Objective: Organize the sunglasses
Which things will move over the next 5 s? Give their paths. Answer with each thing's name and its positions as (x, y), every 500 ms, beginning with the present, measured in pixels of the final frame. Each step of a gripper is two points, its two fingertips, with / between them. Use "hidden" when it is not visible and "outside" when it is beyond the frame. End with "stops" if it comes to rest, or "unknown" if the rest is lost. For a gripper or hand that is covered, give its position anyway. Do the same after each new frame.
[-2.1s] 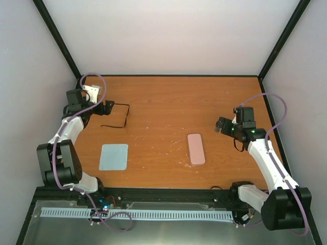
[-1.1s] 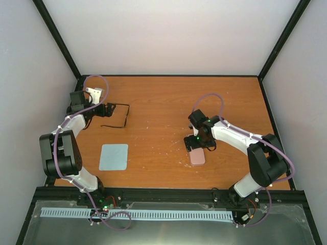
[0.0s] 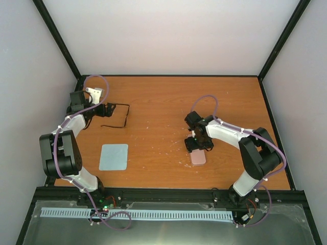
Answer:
pink glasses case: (197, 150) (196, 149) (191, 139) (185, 130) (179, 131) (177, 130) (173, 132) (175, 132) (181, 129) (177, 135) (178, 133)
left gripper: (113, 110)/(116, 105) (115, 110)/(118, 105) (131, 110)/(132, 107) (148, 115)/(139, 107) (160, 122)/(153, 112) (165, 126)/(162, 116) (169, 129)/(167, 121) (166, 128)/(165, 123) (161, 123)/(155, 119) (152, 117)/(150, 114) (152, 118)/(149, 115)
right gripper: (189, 152)/(204, 149) (189, 151)/(203, 148) (184, 140)/(194, 141) (178, 130)/(185, 134) (174, 130)/(180, 134) (172, 130)/(178, 133) (169, 131)/(175, 133) (170, 130)/(176, 133) (176, 126)/(181, 129) (173, 130)/(180, 133) (175, 128)/(185, 132)

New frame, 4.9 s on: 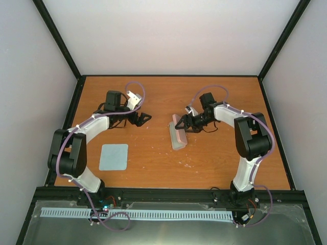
pink glasses case: (178, 133) (179, 135) (180, 135) (179, 135) (178, 132) (180, 120) (178, 114) (173, 114) (172, 119) (169, 123) (169, 121)
left gripper: (152, 117)/(149, 115) (152, 119)/(150, 116) (152, 120)/(149, 117) (152, 121)/(149, 118) (151, 121)/(149, 118) (147, 115)/(143, 111) (129, 101)/(117, 94) (122, 100)/(110, 94) (122, 103)/(111, 96) (122, 104)/(111, 97) (121, 106)/(108, 98)
right gripper: (175, 127)/(182, 131) (178, 131)/(191, 133) (182, 136)/(192, 136) (185, 136)/(190, 135) (186, 132)/(189, 131) (185, 122)/(189, 120) (181, 113)/(183, 111) (178, 112)/(178, 109) (176, 114)/(176, 110) (172, 117)/(172, 114) (171, 113)/(170, 109)

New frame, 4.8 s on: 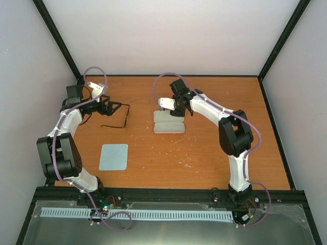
left gripper: (122, 104)/(110, 97) (118, 111)/(105, 102) (97, 127)/(89, 123) (89, 135)/(82, 133) (88, 136)/(82, 134) (88, 135)/(82, 133) (94, 137)/(85, 132) (101, 138)/(88, 131) (103, 137)/(91, 130) stops
right gripper: (172, 115)/(172, 112) (168, 112)/(164, 105) (140, 143)/(142, 143) (126, 154)/(130, 156) (124, 152)/(126, 153) (122, 152)/(125, 154) (125, 152)/(128, 154) (128, 151)/(131, 154) (123, 153)/(125, 155) (121, 153)/(123, 155) (121, 154)/(123, 155)

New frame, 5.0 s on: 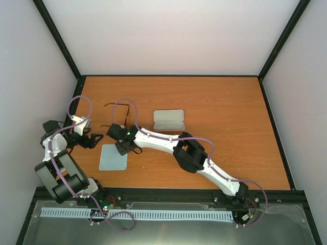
light blue cleaning cloth: (113, 157) (126, 152) (130, 149) stops
left gripper: (103, 136)/(91, 129) (112, 141)/(103, 134) (116, 142)/(111, 137) (118, 141)/(113, 137) (119, 139)/(115, 136) (121, 138)/(118, 135) (120, 139)/(118, 136) (120, 139)/(118, 137) (121, 140)/(119, 138) stops
right gripper: (121, 154)/(123, 155) (132, 149)/(134, 151) (137, 144)/(138, 145) (136, 142)/(138, 144) (136, 143)/(138, 144) (137, 143)/(138, 145) stops

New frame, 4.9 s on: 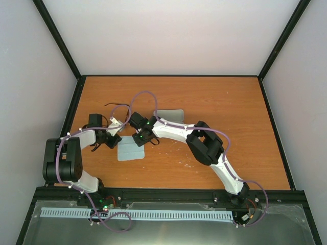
left gripper: (122, 139)/(121, 137) (121, 138)/(120, 137) (122, 141)/(121, 140) (122, 143)/(121, 142) (122, 144)/(121, 142) (122, 143)/(121, 142) (122, 149)/(122, 147) (121, 153)/(120, 151) (122, 158)/(120, 154) (123, 151)/(122, 148) (123, 149)/(123, 146)
right gripper: (138, 145)/(139, 146) (138, 145)/(139, 147) (139, 149)/(140, 150) (139, 152)/(141, 154) (138, 148)/(139, 149) (139, 148)/(141, 149) (141, 153)/(142, 155) stops

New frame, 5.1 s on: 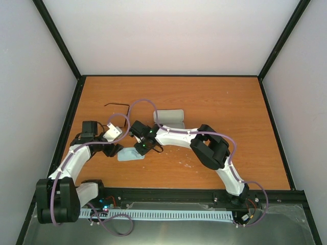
light blue cleaning cloth: (131, 154) (131, 154) (131, 154) (131, 154) (132, 152) (138, 146) (146, 140) (156, 134) (163, 130) (165, 132) (167, 131)
left gripper: (123, 149)/(123, 146) (124, 152)/(121, 148) (122, 150)/(120, 148) (121, 149)/(120, 147) (123, 145)/(122, 143) (129, 141)/(129, 140) (138, 136)/(138, 135) (149, 132)/(148, 130) (154, 126)/(153, 125) (157, 126)/(157, 125) (158, 126)/(158, 125)
right gripper: (141, 154)/(142, 155) (141, 154)/(142, 155) (141, 154)/(142, 155) (141, 154)/(142, 155) (143, 154)/(144, 156) (147, 152)/(148, 153) (154, 147)/(156, 148) (163, 140)/(165, 142) (170, 134)/(171, 136) (173, 134)/(174, 136) (174, 133)/(176, 134)

